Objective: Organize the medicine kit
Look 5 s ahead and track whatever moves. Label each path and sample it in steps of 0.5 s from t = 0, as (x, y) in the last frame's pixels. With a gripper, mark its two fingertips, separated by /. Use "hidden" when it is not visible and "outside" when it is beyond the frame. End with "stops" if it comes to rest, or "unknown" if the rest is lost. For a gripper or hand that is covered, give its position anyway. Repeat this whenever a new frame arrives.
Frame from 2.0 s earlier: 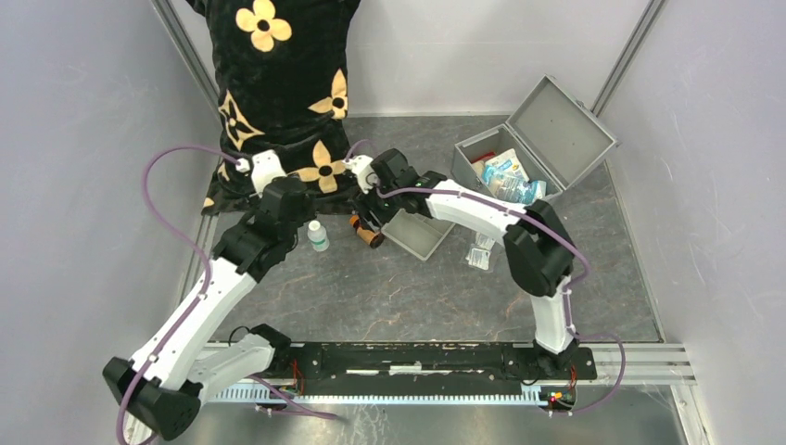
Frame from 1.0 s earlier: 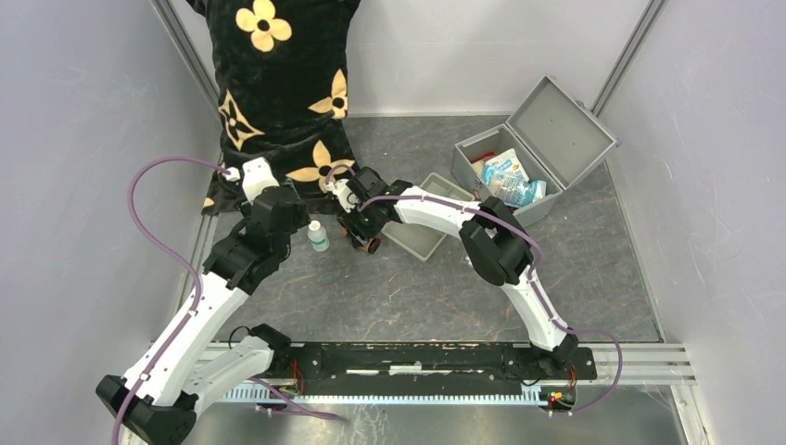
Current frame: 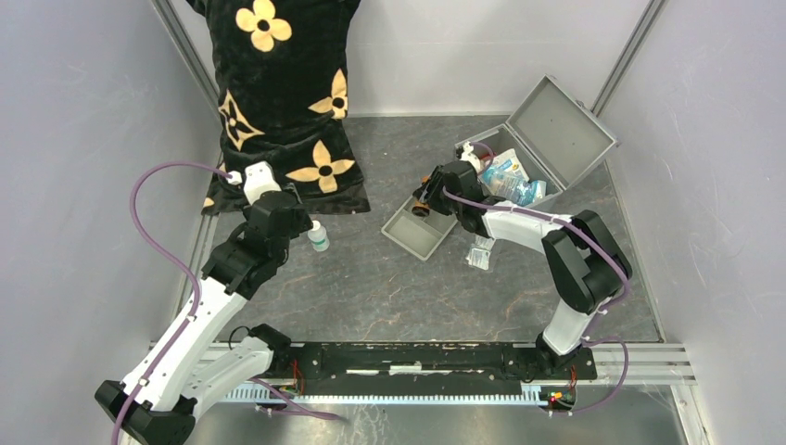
white bottle with green label: (318, 236) (318, 236) (318, 236) (318, 236) (318, 236) (318, 236) (318, 235) (325, 230) (398, 207) (447, 216) (447, 218)
robot's right gripper: (418, 193)/(428, 198) (424, 191)/(435, 198) (422, 190)/(438, 200) (408, 181)/(427, 183) (341, 237)/(355, 216) (319, 248)/(333, 226) (307, 241)/(322, 222) (317, 240)/(326, 230) (378, 205)/(391, 200) (440, 215)/(453, 217) (436, 216)/(451, 221)

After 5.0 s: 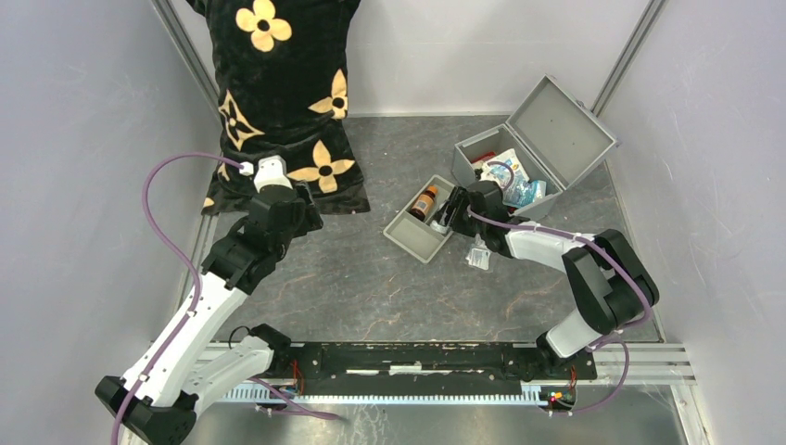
clear plastic packet: (480, 251) (480, 251) (480, 251) (480, 251) (481, 250) (474, 245) (456, 234) (426, 219) (414, 235) (416, 241) (416, 241)
robot's left gripper: (290, 213)/(316, 206) (292, 212)/(317, 206) (301, 214)/(326, 209) (309, 215)/(334, 210) stops
robot's right gripper: (436, 216)/(452, 222) (441, 210)/(460, 215) (450, 213)/(469, 209) (479, 250)/(502, 252) (480, 251)/(492, 253) (486, 251)/(486, 251) (472, 230)/(472, 230) (431, 218)/(431, 218) (419, 234)/(419, 234) (423, 240)/(423, 240) (422, 239)/(426, 230)

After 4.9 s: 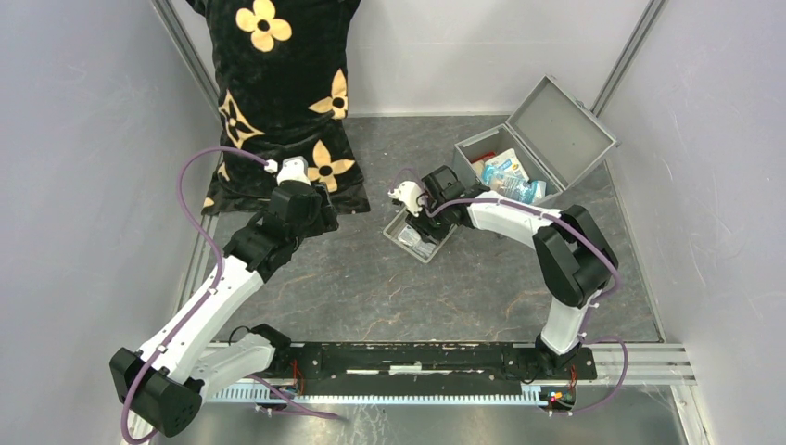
brown medicine bottle: hidden hidden hidden hidden (425, 202) (425, 202) hidden hidden hidden hidden (383, 246)
clear plastic packet: (416, 241) (418, 242) (418, 242) (418, 242) (418, 242) (418, 242) (416, 241) (409, 245) (399, 255) (396, 287) (394, 291)
gray divided tray: (430, 219) (430, 219) (430, 219) (430, 219) (430, 219) (430, 219) (428, 217) (421, 222) (410, 232) (398, 261) (395, 264)
robot's right gripper: (423, 240)/(427, 232) (407, 230)/(407, 230) (406, 235)/(406, 235) (405, 228)/(407, 225) (420, 207)/(426, 202) (423, 223)/(429, 218) (427, 228)/(428, 227) (424, 227)/(424, 227) (409, 243)/(409, 243) (401, 278)/(401, 274) (390, 266)/(395, 256)

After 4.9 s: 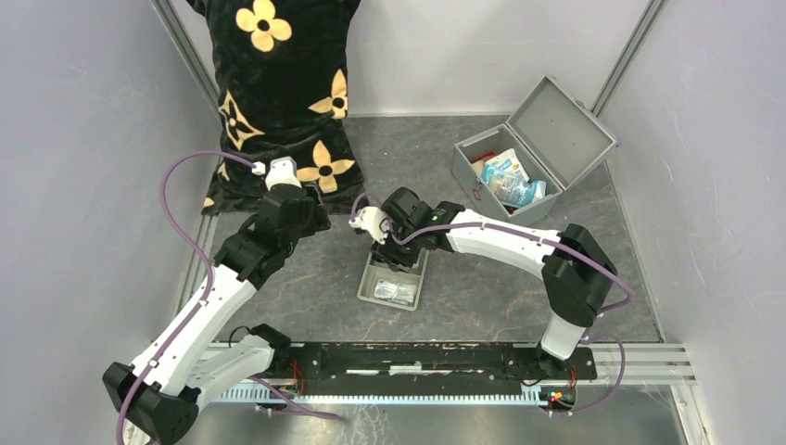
brown medicine bottle: (383, 246) (383, 246) (384, 246) (386, 245) (385, 245) (383, 245) (379, 249) (381, 255) (381, 256) (384, 236) (391, 199)
clear plastic packet: (394, 291) (394, 291) (395, 292) (400, 293) (401, 292) (407, 288) (422, 277) (428, 272) (429, 272) (434, 253) (443, 219)
gray divided tray: (395, 264) (395, 264) (396, 264) (399, 263) (399, 263) (400, 261) (404, 258) (405, 257) (405, 257) (410, 238) (418, 203)
robot's right gripper: (392, 269)/(396, 258) (389, 263)/(399, 259) (385, 257)/(396, 255) (390, 255)/(400, 253) (396, 256)/(405, 255) (398, 262)/(402, 261) (401, 257)/(402, 256) (406, 257)/(407, 256) (403, 258)/(404, 257) (404, 259)/(404, 259) (415, 203)/(415, 203)

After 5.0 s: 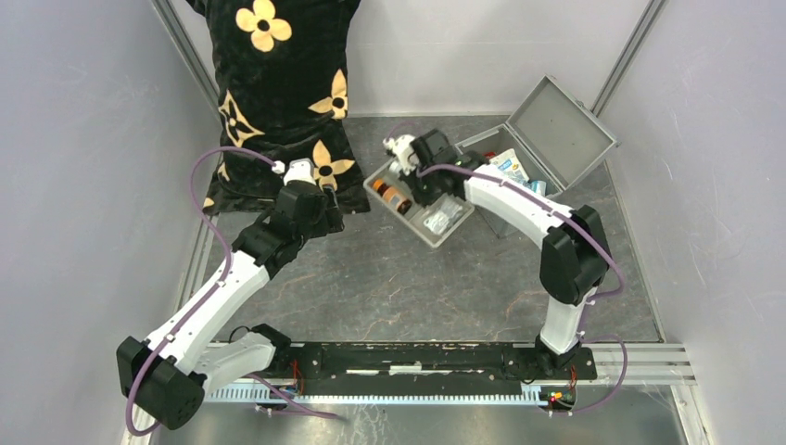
brown medicine bottle: (392, 197) (459, 147) (486, 143) (489, 161) (488, 167) (479, 180) (438, 196) (422, 203) stops
clear plastic packet: (443, 216) (503, 168) (528, 164) (528, 182) (527, 188) (516, 200) (479, 213) (464, 220) stops
gray divided tray: (419, 200) (482, 150) (508, 146) (509, 165) (508, 171) (498, 182) (459, 198) (444, 203) stops
metal medicine case with hinged lid: (528, 160) (528, 160) (528, 160) (528, 160) (528, 160) (517, 167) (478, 178) (465, 183) stops
robot's left gripper: (312, 218)/(340, 214) (315, 220)/(348, 215) (318, 222)/(351, 217) (320, 220)/(354, 215) (321, 220)/(355, 215) (323, 221)/(356, 216) (322, 221)/(355, 216) (322, 221)/(355, 216) (333, 221)/(365, 218) (343, 227)/(374, 224) (348, 230)/(379, 228)
robot's right gripper: (417, 198)/(417, 198) (482, 126)/(482, 126) (506, 145)/(506, 145) (503, 165)/(503, 165) (506, 169)/(506, 169) (493, 183)/(493, 183) (454, 199)/(456, 198) (438, 160)/(451, 150) (568, 95)/(587, 97) (538, 161)/(545, 166) (513, 150)/(516, 153)

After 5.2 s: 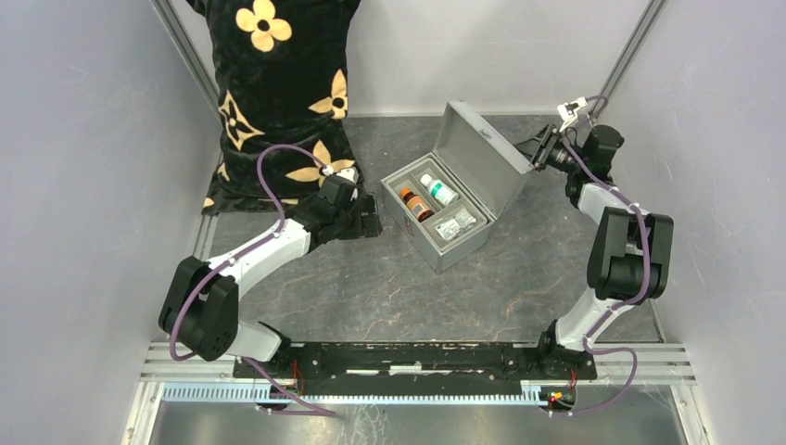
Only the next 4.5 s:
metal medicine case with hinged lid: (457, 188) (446, 199) (436, 208) stops
robot's left gripper: (349, 231)/(379, 228) (345, 229)/(375, 224) (346, 222)/(374, 215) (364, 218)/(387, 210) (384, 217)/(402, 208) (387, 231)/(403, 221) (377, 245)/(389, 237) (396, 250)/(396, 250) (404, 248)/(404, 248) (410, 236)/(410, 236)
robot's right gripper: (500, 152)/(503, 153) (458, 164)/(464, 162) (455, 170)/(472, 164) (442, 185)/(468, 175) (440, 190)/(466, 180) (447, 178)/(475, 167) (453, 157)/(481, 145) (431, 172)/(435, 170) (430, 184)/(432, 183) (433, 189)/(434, 188)

